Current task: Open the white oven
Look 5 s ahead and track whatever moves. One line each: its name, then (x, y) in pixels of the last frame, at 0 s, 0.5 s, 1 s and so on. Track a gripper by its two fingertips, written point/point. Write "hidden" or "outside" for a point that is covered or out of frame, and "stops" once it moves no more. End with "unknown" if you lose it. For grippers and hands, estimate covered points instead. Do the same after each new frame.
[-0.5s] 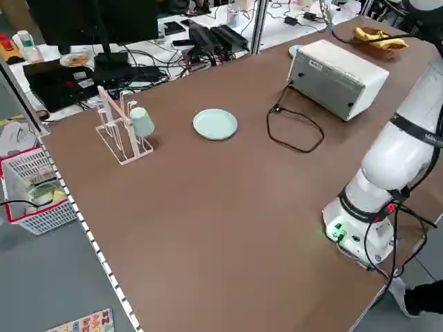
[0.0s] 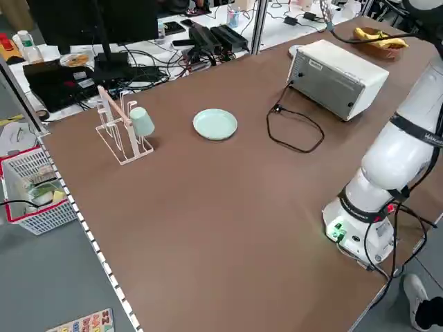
robot gripper: outside outside outside (330, 46)/(365, 38) (334, 54)/(365, 46) (338, 62)/(365, 54) (341, 67)/(365, 59) (341, 67)/(367, 60) (341, 67)/(369, 60) (340, 67)/(370, 62) (319, 46)/(354, 39)

